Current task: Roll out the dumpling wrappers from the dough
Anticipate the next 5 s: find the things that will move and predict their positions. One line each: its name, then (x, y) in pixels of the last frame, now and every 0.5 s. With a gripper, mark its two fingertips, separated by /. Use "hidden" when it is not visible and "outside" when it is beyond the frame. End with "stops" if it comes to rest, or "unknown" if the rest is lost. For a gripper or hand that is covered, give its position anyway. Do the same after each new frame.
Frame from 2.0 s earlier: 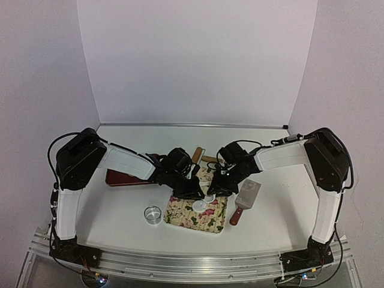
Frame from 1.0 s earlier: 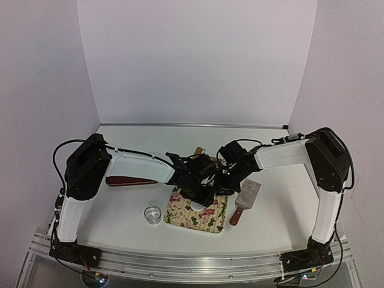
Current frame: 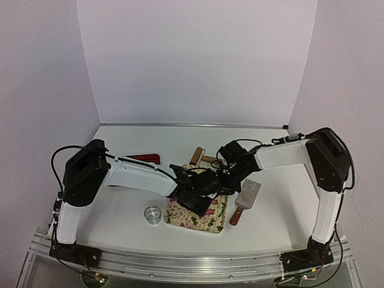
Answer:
left gripper: (201, 215)/(205, 211) (198, 221)/(203, 217) (196, 227)/(200, 222) (194, 229)/(198, 223) (192, 230)/(196, 225) (187, 231)/(192, 225) (184, 232)/(190, 225) (189, 229)/(197, 217) (192, 211)/(197, 205) (199, 213)/(203, 207) (199, 216)/(204, 210)

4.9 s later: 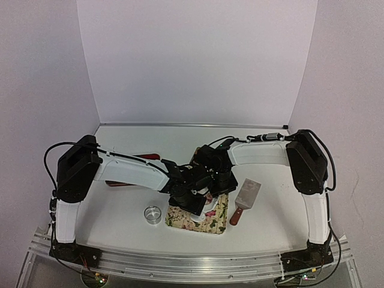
white dough ring: (206, 201) (207, 201) (207, 200) (204, 198) (205, 197) (206, 196) (207, 190) stops
metal spatula with wooden handle: (245, 199) (245, 199) (245, 199) (245, 199) (245, 199) (245, 199) (245, 199) (246, 199) (246, 200) (247, 200) (232, 190)
left gripper: (199, 215)/(203, 209) (199, 220)/(204, 214) (198, 220)/(203, 214) (196, 199)/(202, 196) (200, 201)/(209, 200) (203, 203)/(215, 203) (206, 193)/(218, 192) (213, 195)/(224, 194) (222, 206)/(232, 207) (231, 218)/(241, 219) (214, 211)/(223, 213)
right gripper: (212, 196)/(217, 197) (213, 196)/(217, 197) (212, 193)/(218, 193) (212, 178)/(227, 179) (228, 177)/(246, 181) (244, 177)/(265, 184) (250, 177)/(271, 186) (252, 177)/(273, 186) (253, 177)/(274, 185) stops

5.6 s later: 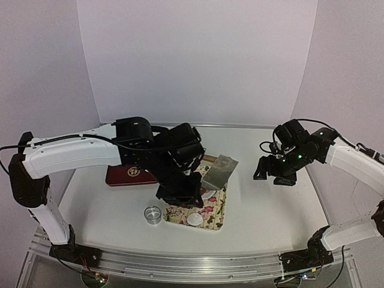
metal spatula with wooden handle: (214, 179) (201, 190) (187, 202) (173, 214) (172, 188) (192, 174) (219, 174) (236, 182) (241, 185) stops
round metal cutter: (153, 215) hidden hidden hidden (153, 215) (153, 215) (153, 215) (153, 215) (148, 214) (145, 214) (145, 214)
left gripper: (193, 203)/(202, 205) (178, 213)/(184, 212) (164, 222)/(166, 218) (150, 232)/(148, 225) (157, 214)/(151, 208) (184, 202)/(177, 198) (214, 200)/(207, 198) (229, 208)/(222, 205) (235, 212)/(226, 209) (234, 209)/(226, 206) (231, 202)/(225, 198)
right gripper: (254, 179)/(275, 184) (253, 184)/(272, 187) (251, 188)/(270, 191) (249, 193)/(268, 195) (227, 175)/(243, 186) (220, 166)/(234, 181) (232, 170)/(245, 185) (244, 168)/(259, 183) (252, 168)/(268, 181) (254, 168)/(271, 180) (254, 167)/(272, 179)

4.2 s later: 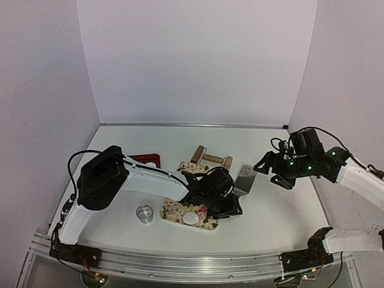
floral cutting board: (195, 195) (195, 195) (195, 195) (195, 195) (195, 195) (195, 195) (195, 195) (196, 195) (197, 195) (200, 195) (203, 195)
round white dough wrapper: (191, 218) (191, 218) (191, 218) (191, 218) (191, 218) (191, 218) (191, 218) (193, 219) (195, 219) (199, 219) (205, 219)
metal spatula with wooden handle: (241, 185) (242, 185) (243, 184) (243, 182) (238, 177) (217, 151) (188, 144) (178, 162) (169, 180) (169, 190) (173, 197)
left gripper: (236, 212)/(227, 210) (233, 206)/(226, 203) (230, 200)/(225, 195) (228, 193)/(224, 188) (223, 187)/(220, 183) (195, 161)/(193, 156) (164, 150)/(163, 145) (149, 163)/(150, 158) (133, 175)/(137, 170) (133, 181)/(138, 176) (139, 184)/(144, 180)
right gripper: (254, 169)/(271, 181) (254, 168)/(271, 179) (255, 167)/(272, 178) (255, 166)/(272, 177) (256, 162)/(274, 172) (252, 177)/(269, 184) (235, 196)/(253, 199) (230, 196)/(245, 198) (225, 196)/(237, 197) (225, 193)/(235, 193) (228, 189)/(236, 189)

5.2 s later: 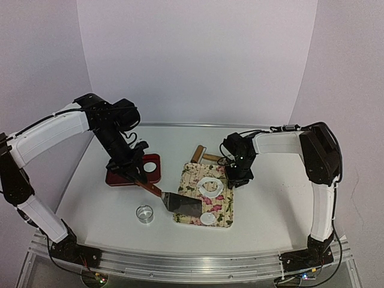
round white dough wrapper: (208, 219) (211, 220) (214, 220) (218, 221) (222, 220) (223, 218) (222, 214) (219, 202) (199, 185) (167, 158) (145, 160)
metal spatula with wooden handle: (175, 200) (179, 205) (183, 210) (188, 214) (193, 216) (195, 216) (193, 214) (188, 203) (170, 190) (142, 167) (123, 167)
left gripper: (142, 185)/(146, 182) (144, 192)/(148, 188) (146, 198)/(150, 194) (149, 204)/(153, 199) (154, 208)/(158, 203) (155, 211)/(159, 205) (153, 211)/(156, 206) (148, 205)/(150, 200) (134, 196)/(136, 190) (112, 175)/(115, 169) (97, 176)/(99, 170)

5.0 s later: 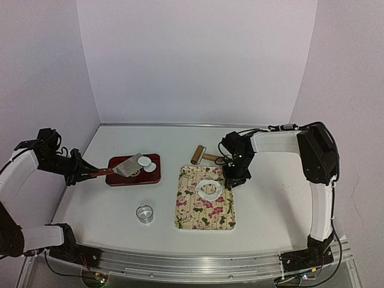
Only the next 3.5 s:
round white dough wrapper: (144, 161) (139, 163) (133, 166) (128, 168) stops
metal spatula with wooden handle: (122, 167) (112, 163) (102, 159) (92, 155) (96, 160) (99, 165) stops
left gripper: (96, 176)/(98, 170) (90, 172)/(93, 167) (85, 168)/(87, 163) (79, 164)/(82, 159) (82, 173)/(84, 168) (84, 182)/(87, 176) (65, 154)/(56, 141) (73, 143)/(60, 135)
right gripper: (227, 189)/(233, 187) (226, 188)/(233, 187) (225, 188)/(233, 187) (224, 187)/(232, 187) (240, 178)/(254, 179) (255, 168)/(275, 171) (283, 152)/(302, 158) (296, 163)/(307, 168)

